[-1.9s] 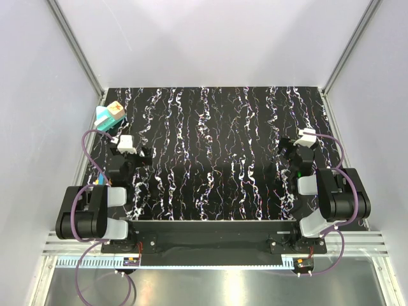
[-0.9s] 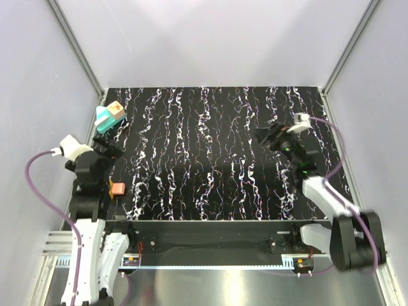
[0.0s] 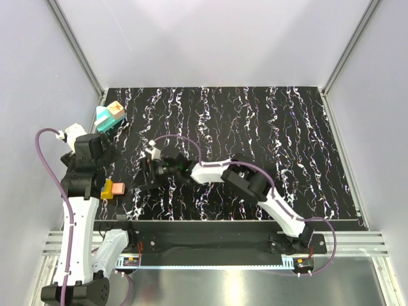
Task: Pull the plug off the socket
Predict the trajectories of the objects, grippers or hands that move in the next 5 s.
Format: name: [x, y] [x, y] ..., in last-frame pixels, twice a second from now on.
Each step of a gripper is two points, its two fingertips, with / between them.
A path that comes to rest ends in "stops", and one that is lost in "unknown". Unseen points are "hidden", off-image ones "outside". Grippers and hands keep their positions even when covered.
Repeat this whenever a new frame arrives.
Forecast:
yellow cube socket: [106, 189] [106, 189] [106, 189] [106, 189] [106, 189] [107, 189] [113, 188] [129, 183] [151, 185] [162, 193] [167, 196]
blue plug: hidden hidden hidden [102, 182] [102, 182] [103, 182] [110, 181] [124, 177] [148, 179] [160, 187] [166, 189]
pink plug: [119, 189] [119, 189] [119, 189] [119, 189] [119, 189] [119, 188] [125, 182] [141, 175] [165, 181] [175, 190] [181, 194]
robot's left gripper: [89, 167]/[110, 152] [93, 174]/[114, 161] [91, 192]/[107, 173] [91, 185]/[106, 172] [94, 181]/[107, 174] [98, 182]/[107, 178] [106, 178]/[110, 177] [121, 174]/[124, 172] [154, 177]/[157, 176] [162, 187]/[174, 184] [164, 187]/[170, 186]
robot's right gripper: [130, 187]/[141, 188] [134, 192]/[148, 192] [166, 191]/[179, 186] [178, 204]/[188, 197] [185, 197]/[194, 190] [185, 194]/[194, 187] [185, 194]/[194, 188] [183, 196]/[194, 193] [187, 199]/[199, 196] [191, 199]/[204, 197] [191, 198]/[204, 196]

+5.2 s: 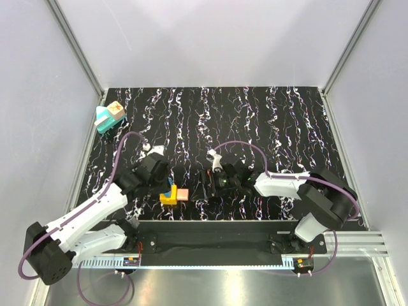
yellow cube socket: [168, 195] [177, 196] [188, 198] [191, 196] [192, 194] [192, 194] [193, 194] [194, 194] stops
blue plug: [168, 188] [177, 189] [188, 191] [189, 189] [189, 188] [189, 188] [191, 187] [191, 188] [187, 186] [179, 181] [173, 180]
pink plug: [182, 194] [191, 199] [200, 204] [203, 202] [203, 200] [203, 200] [205, 200] [205, 200] [207, 200] stops
robot's left gripper: [167, 186]/[170, 186] [177, 187]/[180, 188] [187, 190]/[190, 191] [188, 187]/[191, 189] [188, 187]/[190, 188] [188, 187]/[191, 188] [189, 186]/[192, 187] [189, 187]/[192, 188] [190, 188]/[192, 189] [190, 179]/[193, 180] [167, 176]/[170, 176]
robot's right gripper: [193, 198]/[207, 195] [200, 193]/[214, 187] [199, 199]/[210, 191] [198, 194]/[208, 194] [195, 191]/[203, 196] [195, 192]/[201, 196] [196, 192]/[200, 194] [196, 192]/[201, 195] [197, 193]/[203, 196] [198, 193]/[204, 196] [201, 194]/[207, 197]

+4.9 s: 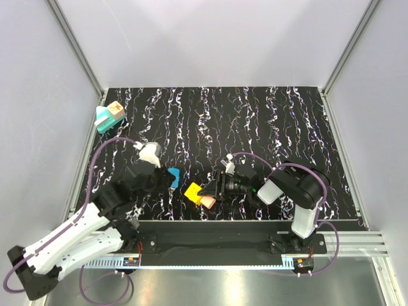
yellow cube socket: [194, 193] [204, 190] [208, 185] [208, 186] [209, 188] stops
blue plug: [173, 178] [174, 191] [177, 203] [175, 191] [178, 153] [184, 128] stops
pink plug: [208, 201] [216, 200] [219, 195] [219, 196] [220, 198] [221, 198] [221, 198] [221, 198] [217, 200] stops
robot's left gripper: [172, 176]/[174, 176] [172, 189]/[174, 188] [176, 202]/[177, 201] [173, 201]/[175, 200] [175, 153]/[177, 152] [188, 122]/[190, 120] [180, 128]/[189, 121] [168, 128]/[180, 123] [184, 190]/[196, 190] [189, 198]/[203, 201] [197, 182]/[212, 194]
robot's right gripper: [200, 194]/[206, 196] [207, 196]/[214, 198] [212, 186]/[219, 189] [211, 187]/[218, 190] [213, 189]/[220, 192] [213, 190]/[220, 193] [213, 190]/[220, 193] [212, 189]/[219, 193] [212, 189]/[218, 195] [209, 192]/[219, 198] [224, 195]/[236, 197]

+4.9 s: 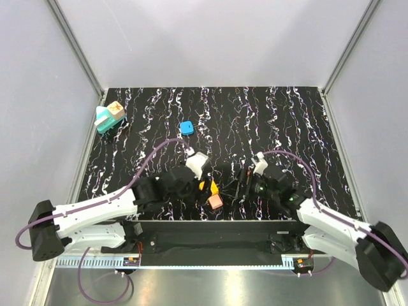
yellow cube socket: [209, 189] [209, 189] [210, 189] [210, 189] [211, 187] [212, 186] [212, 186] [213, 186] [215, 185] [217, 184] [221, 186]
pink plug: [215, 201] [215, 201] [216, 201] [216, 200] [218, 198] [220, 197] [220, 197] [221, 197] [223, 196] [225, 195] [229, 195]
robot's left gripper: [196, 182]/[211, 192] [198, 182]/[211, 196] [202, 182]/[213, 196] [204, 183]/[213, 194] [206, 182]/[215, 192] [207, 181]/[217, 191] [208, 181]/[217, 191] [208, 180]/[218, 190] [210, 179]/[220, 189] [211, 178]/[221, 188] [214, 178]/[224, 187]
robot's right gripper: [222, 191]/[234, 193] [226, 209]/[236, 211] [221, 210]/[228, 212] [217, 207]/[222, 209] [218, 202]/[223, 206] [218, 201]/[223, 205] [219, 199]/[222, 202] [220, 200]/[223, 202] [223, 200]/[225, 202] [223, 198]/[226, 201] [227, 196]/[230, 199]

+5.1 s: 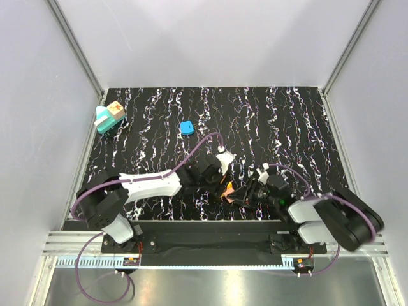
yellow cube socket: [222, 187] [226, 189] [214, 180] [204, 182] [199, 189] [187, 196] [188, 196] [190, 195] [189, 198] stops
pink plug: [229, 195] [235, 197] [235, 204] [233, 200] [224, 160] [207, 131] [201, 129] [203, 130] stops
robot's left gripper: [215, 179]/[225, 188] [218, 181]/[229, 190] [203, 166]/[215, 173] [197, 179]/[209, 185] [192, 187]/[204, 192] [183, 188]/[195, 193] [181, 189]/[193, 193] [182, 188]/[195, 190] [180, 198]/[197, 200] [171, 187]/[190, 189] [148, 166]/[170, 165]
robot's right gripper: [228, 197]/[231, 199] [232, 198]/[236, 201] [234, 206]/[237, 208] [232, 204]/[236, 206] [224, 161]/[228, 164] [206, 132]/[209, 134] [199, 130]/[202, 132] [200, 130]/[204, 133] [195, 125]/[204, 134] [200, 131]/[213, 137] [213, 135]/[230, 140]

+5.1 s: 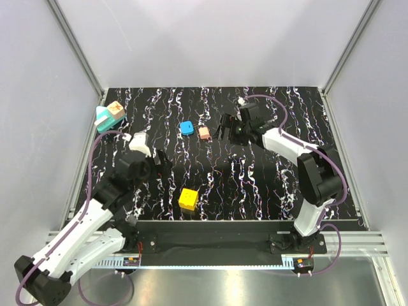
teal triangular socket with plugs: [110, 117] [110, 117] [110, 117] [110, 117] [110, 117] [110, 117] [110, 117] [111, 116] [119, 111] stops
robot's left gripper: [151, 164]/[172, 163] [141, 158]/[161, 154] [112, 149]/[126, 136] [102, 150]/[106, 139] [94, 141]/[94, 141] [92, 134]/[92, 134] [96, 130]/[96, 130] [98, 128]/[98, 128] [119, 129]/[120, 128] [108, 134]/[109, 123] [108, 122]/[108, 112]
robot's right gripper: [214, 138]/[231, 142] [205, 171]/[221, 174] [207, 181]/[223, 180] [209, 192]/[224, 189] [208, 188]/[222, 186] stops

